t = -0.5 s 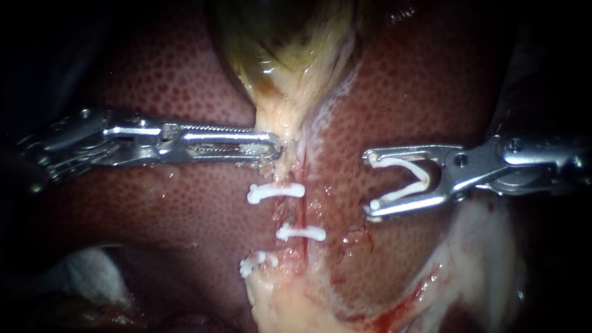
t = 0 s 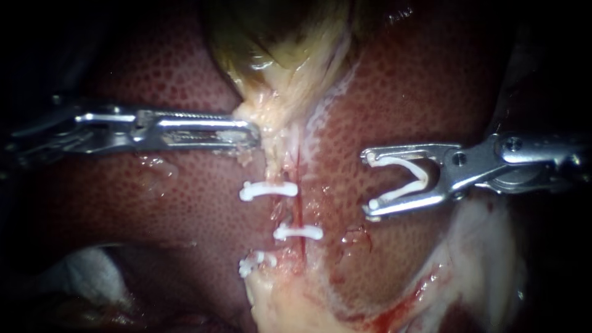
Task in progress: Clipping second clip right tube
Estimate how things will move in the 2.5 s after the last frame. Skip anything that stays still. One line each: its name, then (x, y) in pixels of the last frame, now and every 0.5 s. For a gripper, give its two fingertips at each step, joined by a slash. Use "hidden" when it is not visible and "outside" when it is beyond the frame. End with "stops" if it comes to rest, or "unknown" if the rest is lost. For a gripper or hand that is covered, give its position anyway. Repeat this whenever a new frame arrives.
white surgical clip: (398, 179) (376, 185) (350, 195) (314, 210) (279, 225) (274, 228)
gallbladder with fatty neck: (279, 63) (271, 57) stops
closed white surgical clip: (268, 191) (244, 182) (230, 177) (231, 179) stops
left gripper: (260, 139)/(254, 126) (232, 119)/(227, 107) (215, 108)/(212, 97) (217, 111)/(214, 99) stops
right gripper: (363, 155)/(364, 215) (342, 161)/(343, 220) (317, 172)/(317, 228) (285, 191)/(285, 239) (253, 209)/(253, 250) (247, 228)/(248, 240)

